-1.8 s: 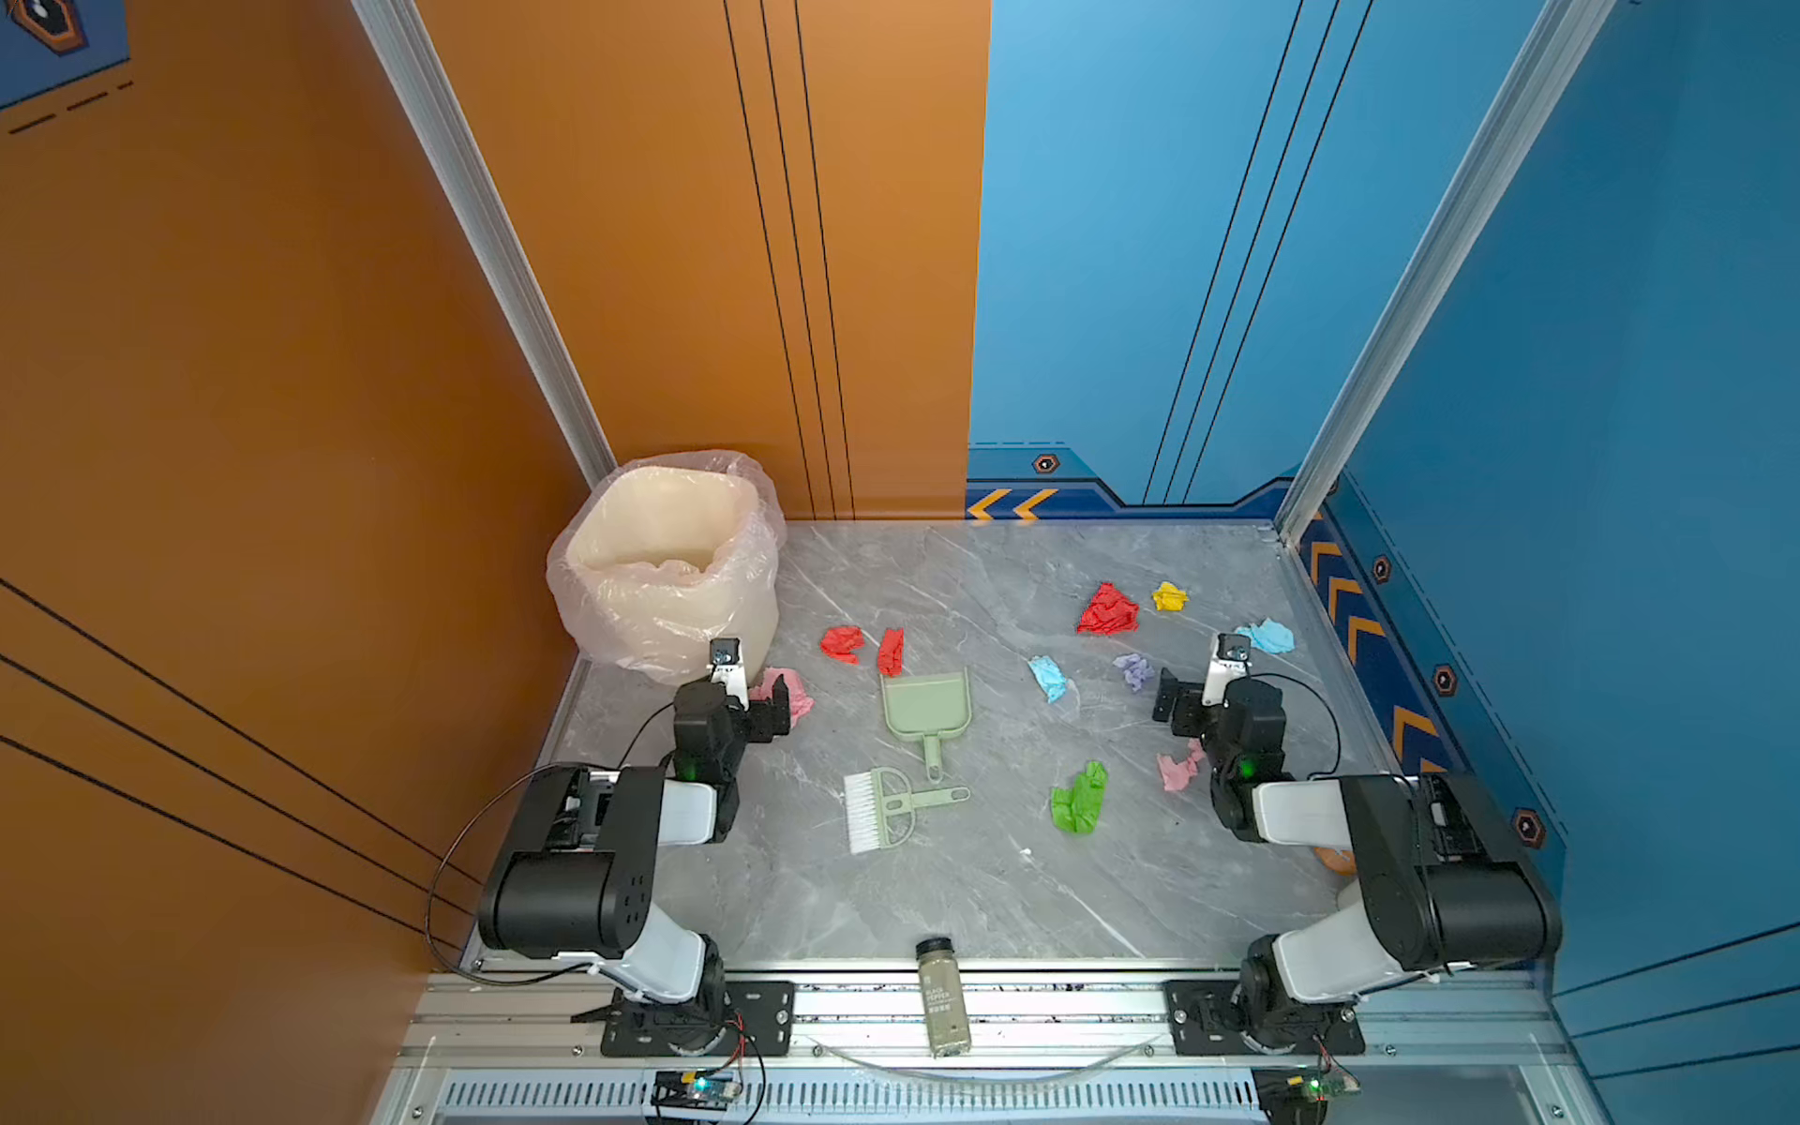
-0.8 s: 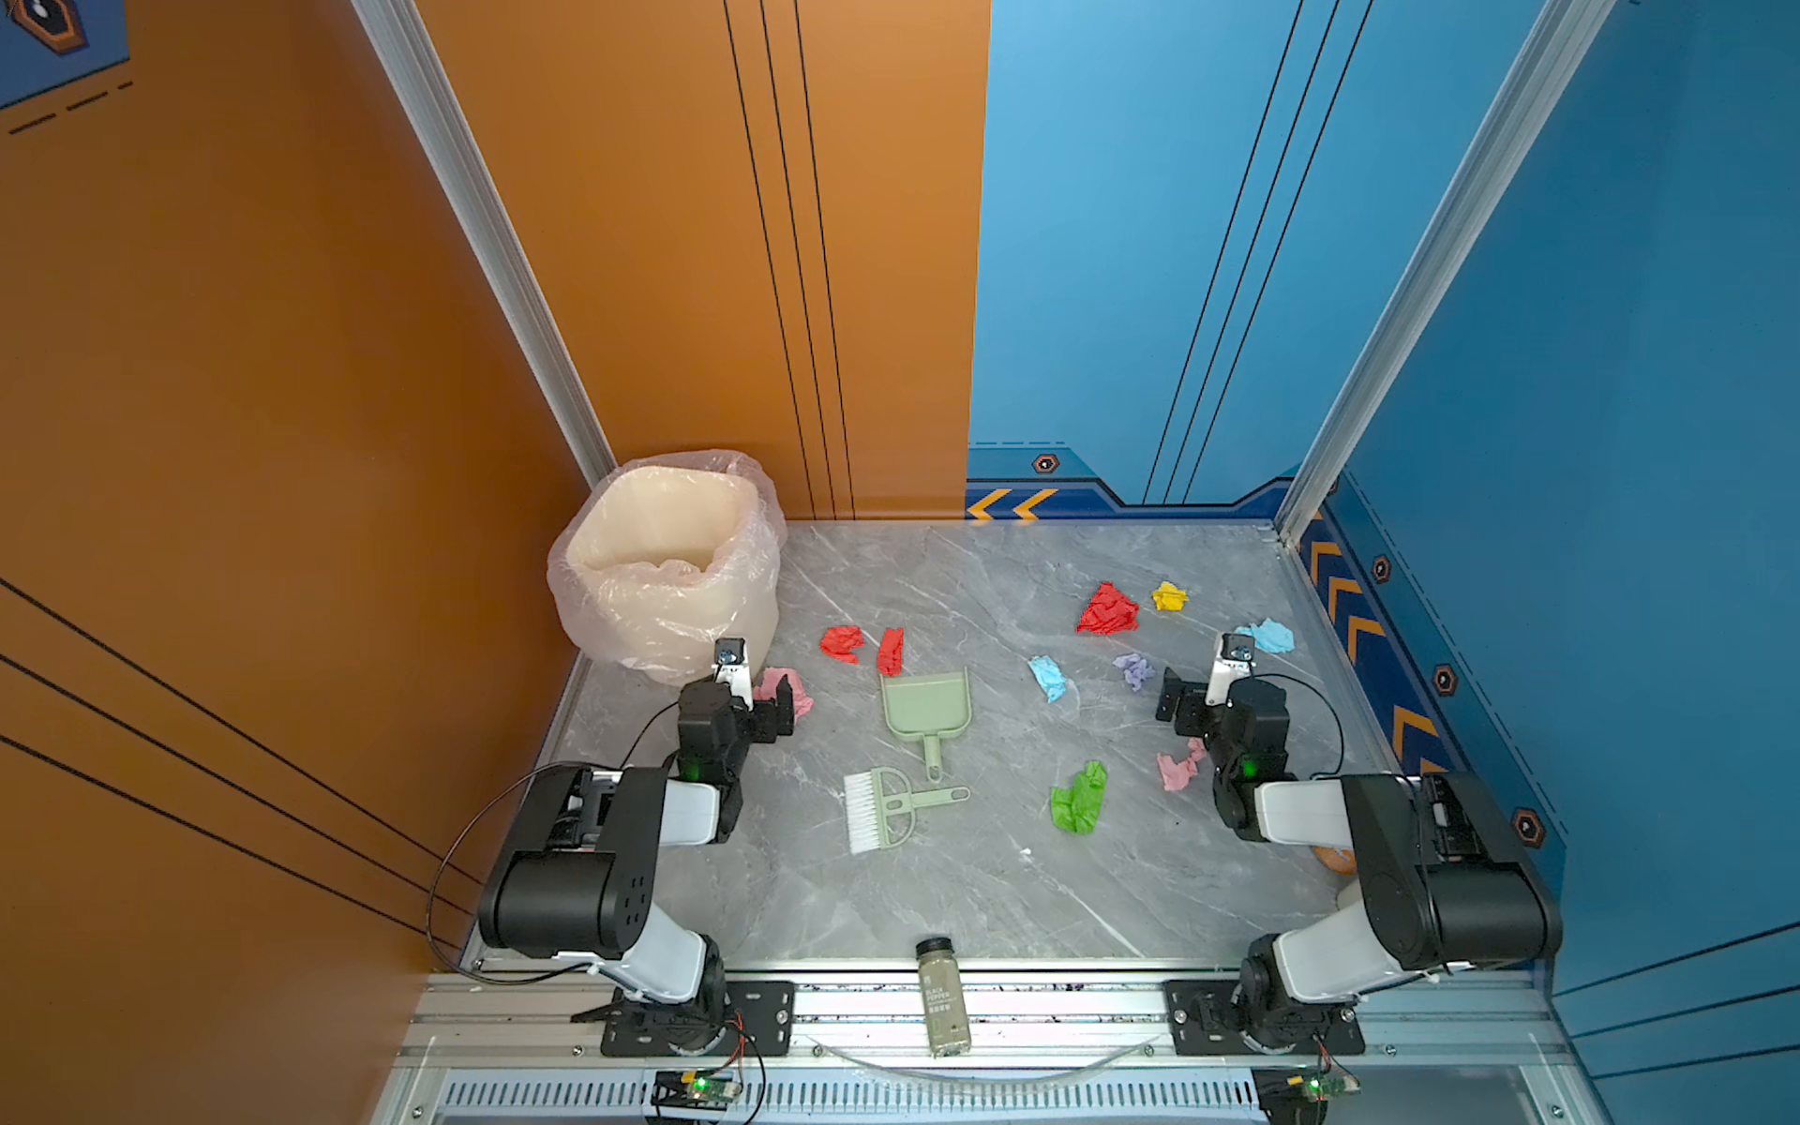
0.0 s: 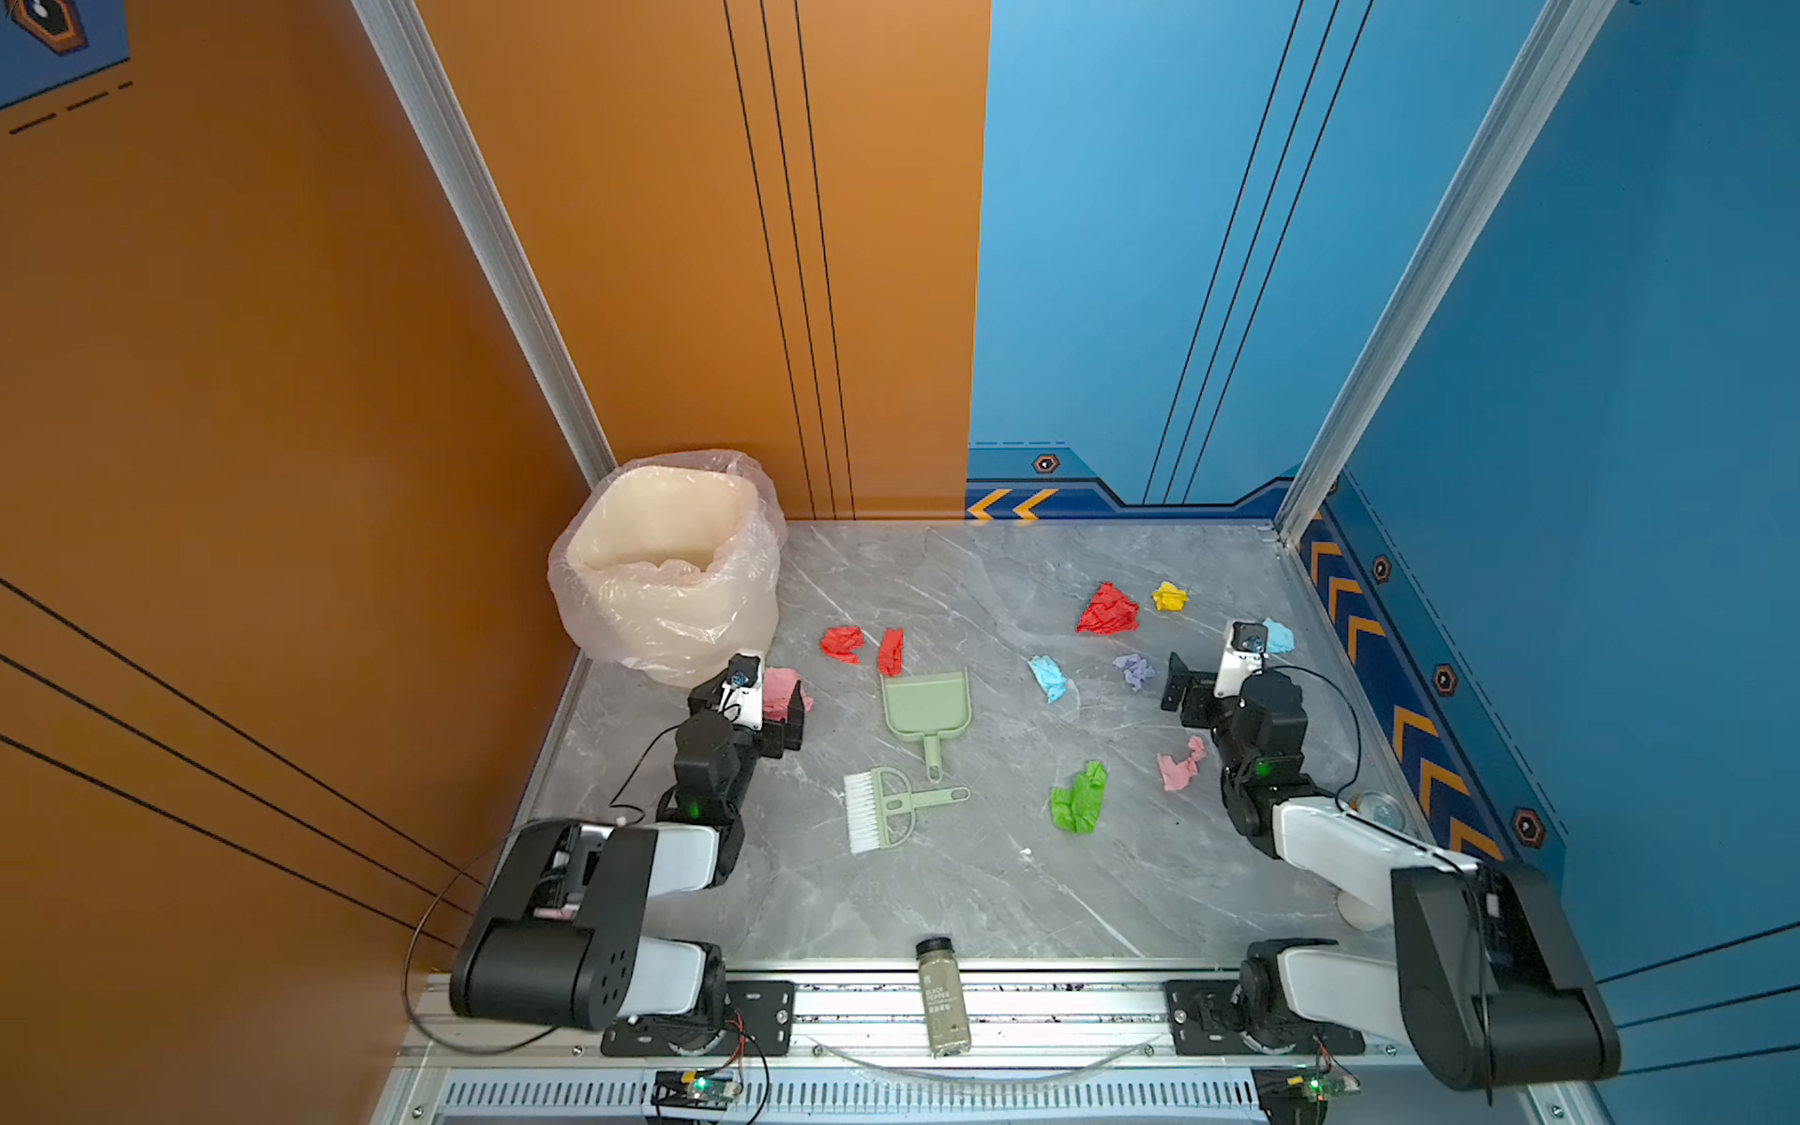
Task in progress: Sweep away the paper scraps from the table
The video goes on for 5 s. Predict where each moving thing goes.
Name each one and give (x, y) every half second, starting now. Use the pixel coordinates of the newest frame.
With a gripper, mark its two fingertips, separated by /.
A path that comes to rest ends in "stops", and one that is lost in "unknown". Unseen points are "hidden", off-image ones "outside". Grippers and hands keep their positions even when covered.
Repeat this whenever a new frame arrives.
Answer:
robot's left gripper: (732, 673)/(800, 685) (770, 673)/(838, 702) (834, 702)/(893, 750) (860, 733)/(894, 800) (867, 740)/(887, 812) (873, 746)/(888, 818) (889, 756)/(898, 812) (895, 771)/(900, 817) (899, 790)/(903, 827) stops
robot's right gripper: (1173, 657)/(1246, 662) (1134, 678)/(1204, 666) (1070, 720)/(1126, 690) (1065, 735)/(1117, 698) (1063, 738)/(1114, 702) stops

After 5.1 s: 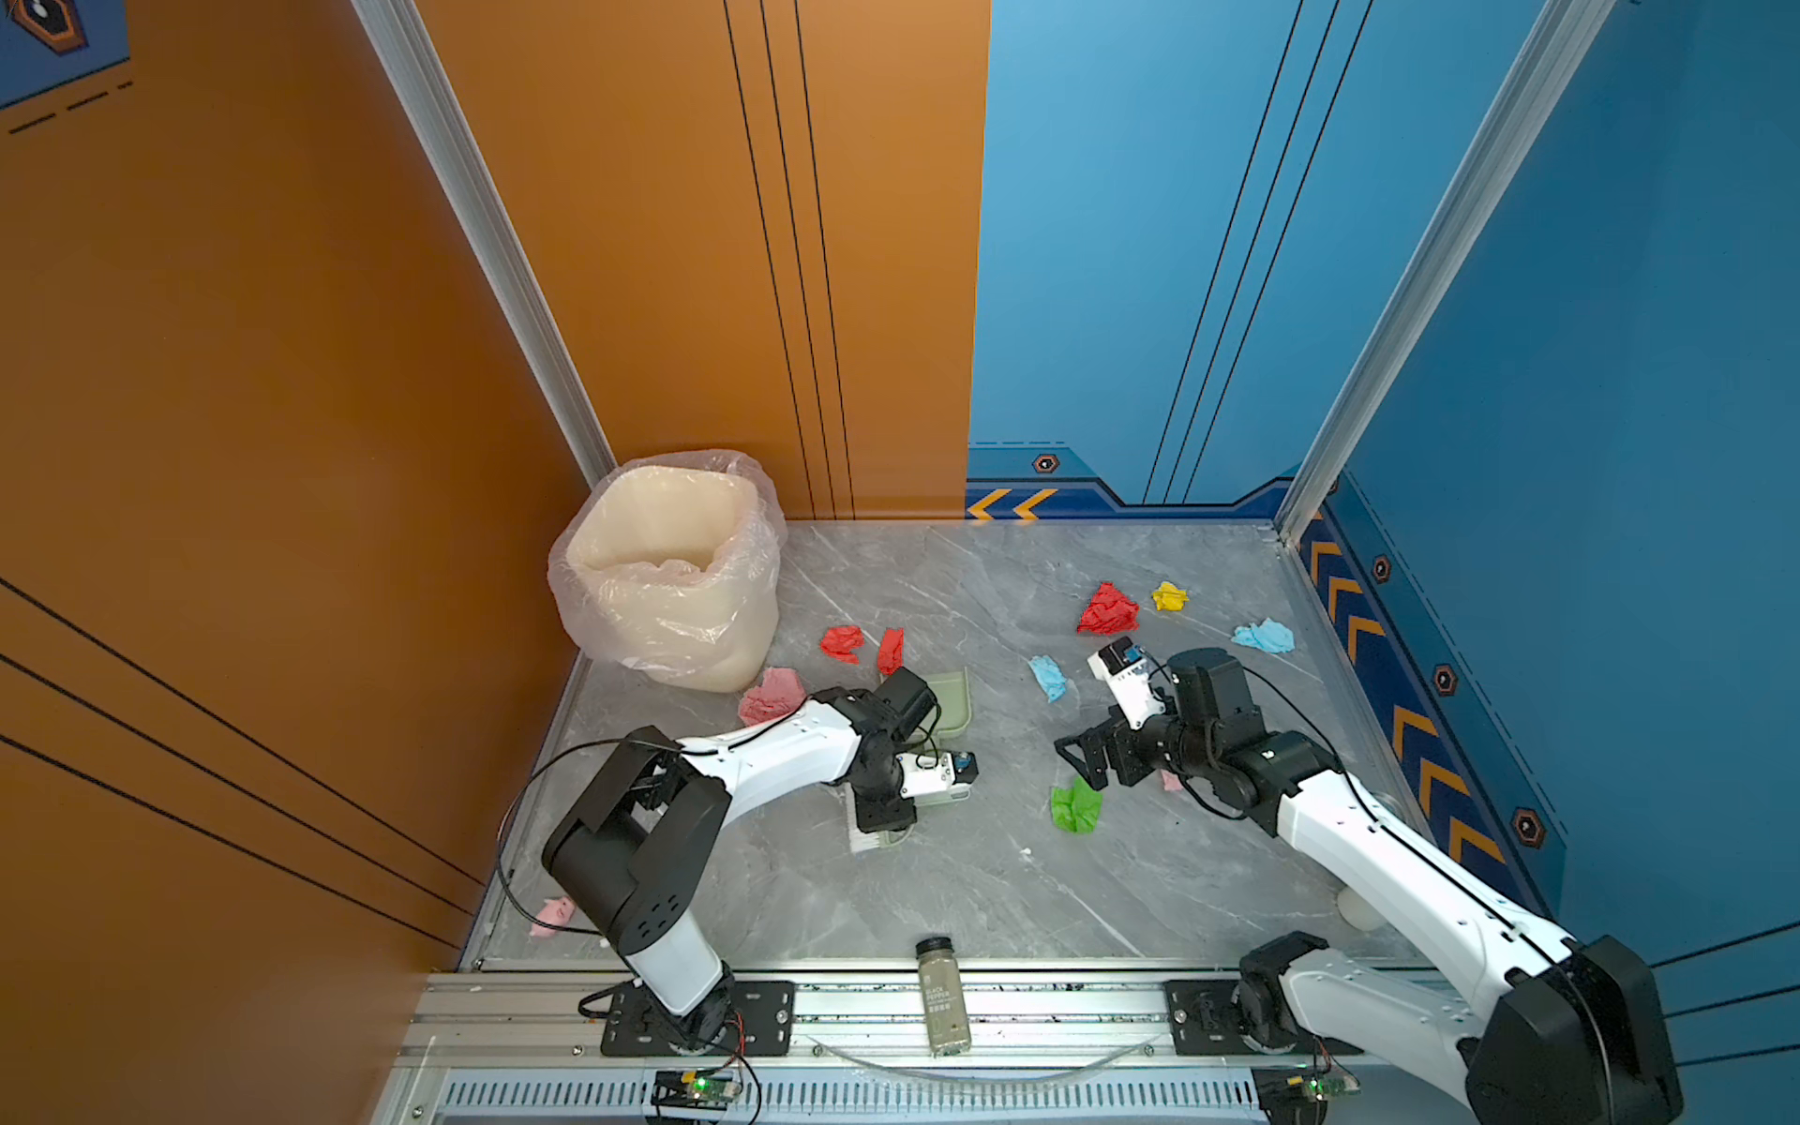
green hand brush: (889, 807) (889, 807) (889, 807) (889, 807) (890, 807) (903, 811) (922, 817) (937, 821) (951, 810) stops
robot's left gripper: (896, 797)/(901, 830) (896, 793)/(901, 827) (895, 792)/(900, 826) (896, 795)/(900, 821) (898, 800)/(901, 814) (909, 794)/(912, 809) (928, 805)/(930, 821) (944, 808)/(946, 825) (961, 788)/(962, 804) stops
robot's right gripper: (1057, 747)/(1109, 715) (1057, 748)/(1108, 716) (1057, 748)/(1108, 716) (1057, 748)/(1108, 716) (1057, 748)/(1108, 716) (1053, 749)/(1104, 718) (1026, 779)/(1064, 741) (1013, 793)/(1033, 743) (1005, 794)/(1017, 742) (994, 810)/(1002, 758) (990, 813)/(995, 763)

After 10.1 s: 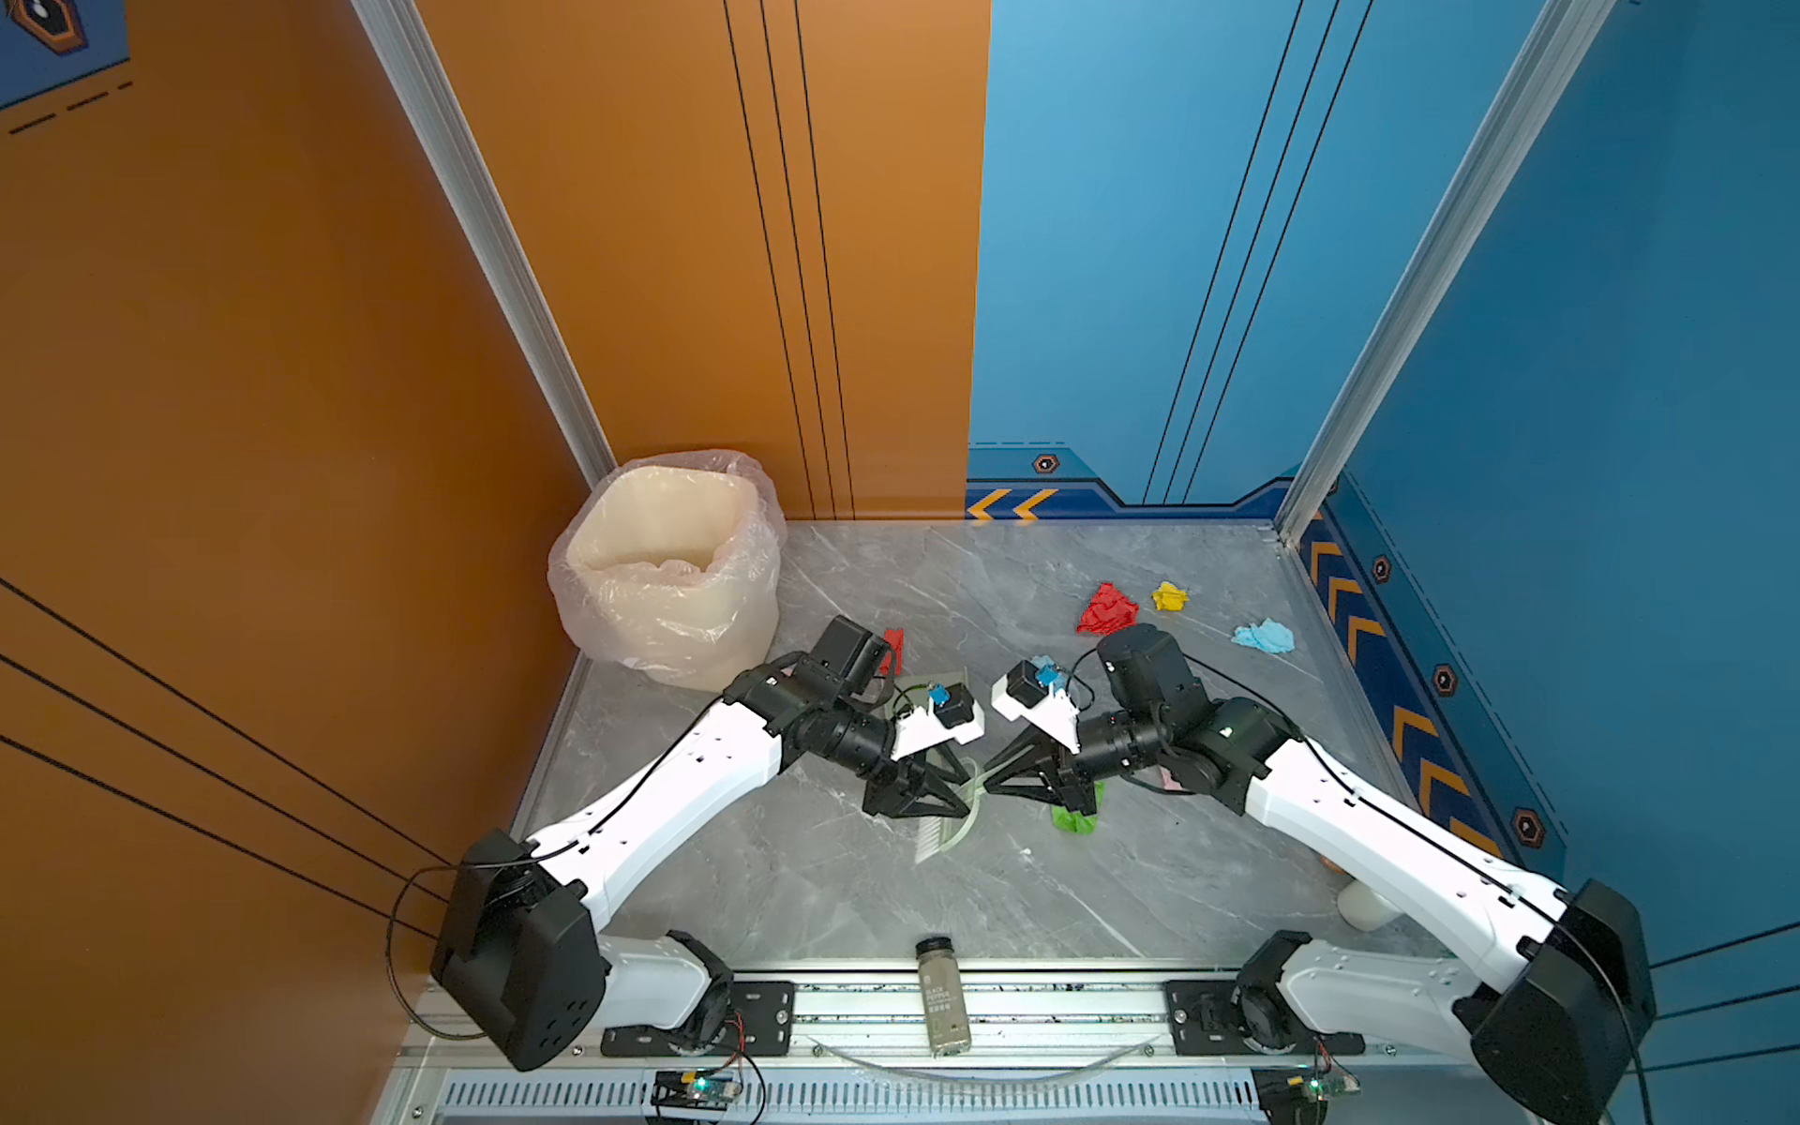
green hand brush: (956, 807) (982, 788) (1032, 733) (1070, 670) (1084, 627) stops
robot's left gripper: (966, 783)/(965, 814) (924, 741)/(944, 818) (819, 697)/(886, 726) (790, 748)/(861, 741) (835, 763)/(906, 755) (855, 761)/(926, 754) (872, 760)/(941, 754) (892, 757)/(956, 753) (908, 749)/(954, 747) (916, 741)/(949, 739) (929, 739)/(945, 739)
robot's right gripper: (987, 785)/(988, 773) (1009, 778)/(1010, 766) (1056, 732)/(1064, 723) (1096, 671)/(1109, 667) (1100, 629)/(1114, 628) (1096, 623)/(1110, 623) (1102, 633)/(1116, 633) stops

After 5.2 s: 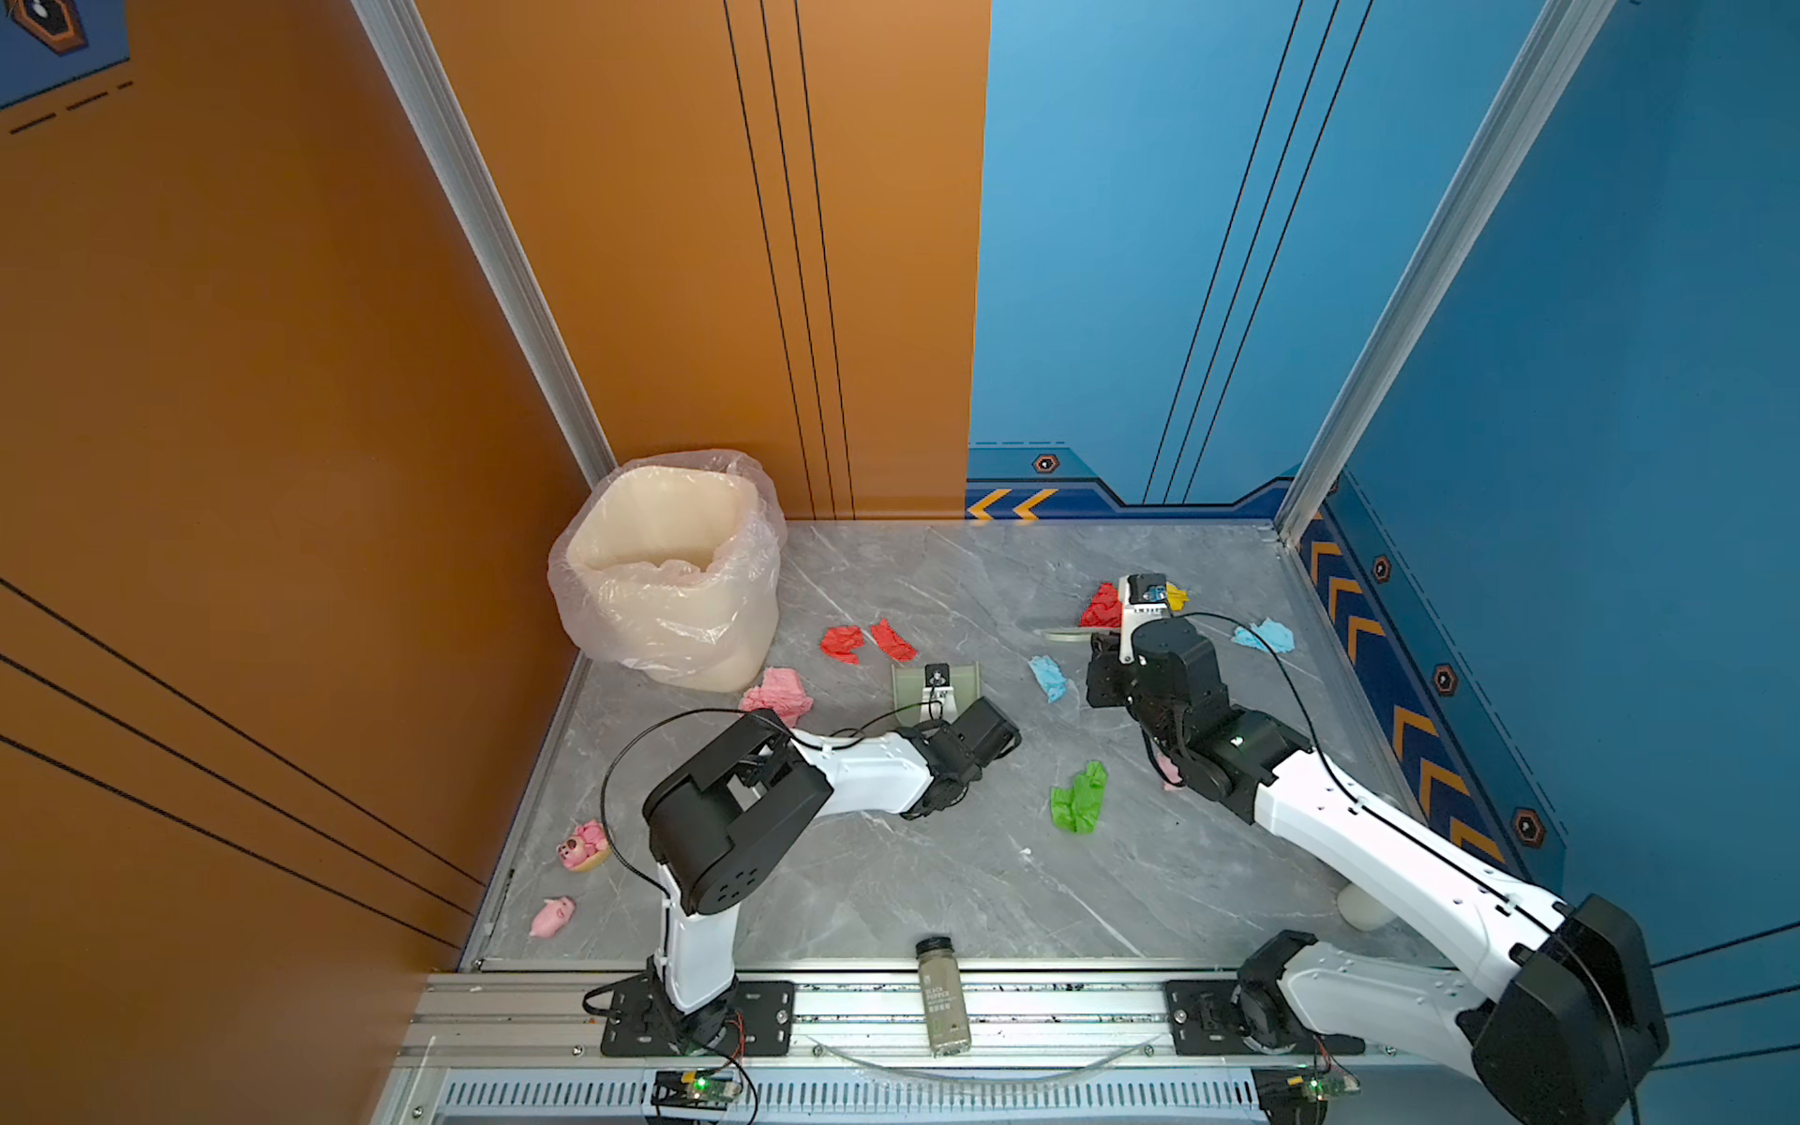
green hand brush: (1080, 633) (1057, 625) (1022, 615) (916, 615) (822, 661) (829, 683) (843, 705) (863, 710) (875, 710) (882, 735) (895, 737)
green dustpan: (937, 703) (923, 724) (908, 747) (879, 771) (849, 786) stops
large pink paper scrap: (776, 700) (776, 700) (776, 700) (776, 700) (776, 700) (801, 701) (828, 703) (844, 708) (847, 713) (850, 731) (852, 753)
robot's left gripper: (932, 739)/(946, 739) (930, 754)/(944, 754) (894, 791)/(909, 792) (867, 811)/(882, 812) (836, 834)/(851, 833) (830, 841)/(845, 840) stops
robot's right gripper: (1095, 639)/(1108, 638) (1093, 640)/(1106, 639) (1036, 619)/(1049, 616) (924, 603)/(934, 597) (841, 660)/(848, 652) (797, 700)/(804, 692) (852, 705)/(859, 697) (892, 718)/(899, 710) (894, 690)/(904, 683) (897, 745)/(906, 738) (920, 740)/(929, 733)

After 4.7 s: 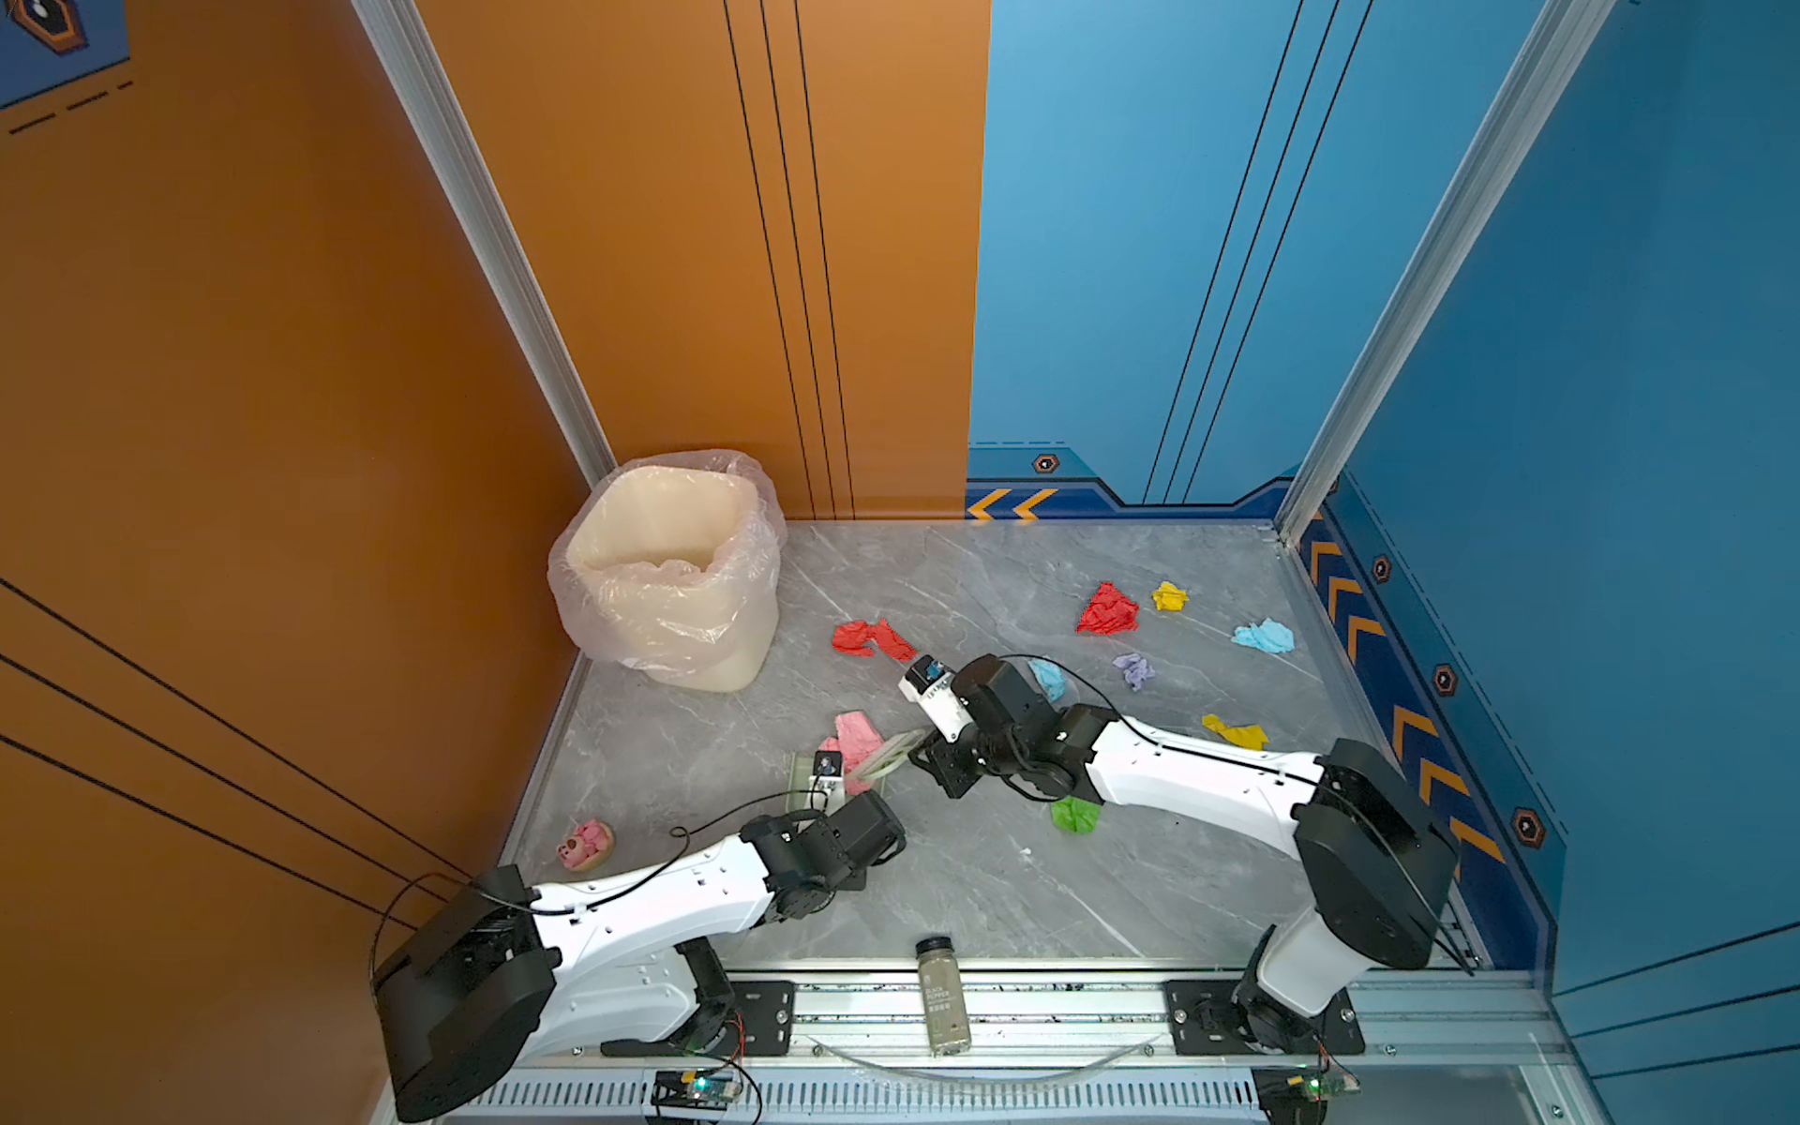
green hand brush: (889, 754) (900, 723) (925, 702) (949, 682) (979, 664) (1012, 668) (1025, 677) stops
green dustpan: (838, 787) (841, 785) (843, 766) (845, 747) (847, 723) (823, 643) (776, 578) (718, 528) (690, 492) (709, 483) (700, 456)
large pink paper scrap: (852, 745) (852, 759) (853, 747) (854, 734) (855, 714) (829, 632) (787, 567) (735, 517) (700, 481) (701, 480) (686, 460)
robot's left gripper: (822, 842)/(837, 842) (825, 839)/(841, 840) (832, 835)/(847, 836) (833, 827)/(849, 828) (829, 774)/(846, 775) (808, 698)/(826, 699) (764, 611)/(783, 610) (707, 557)/(725, 552) (701, 539)/(715, 531) (713, 538)/(722, 527) (706, 510)/(709, 498)
robot's right gripper: (912, 757)/(921, 749) (920, 724)/(929, 717) (914, 760)/(923, 752) (938, 719)/(947, 712) (1010, 671)/(1021, 667) (1052, 678)/(1062, 675) (1057, 693)/(1066, 690) stops

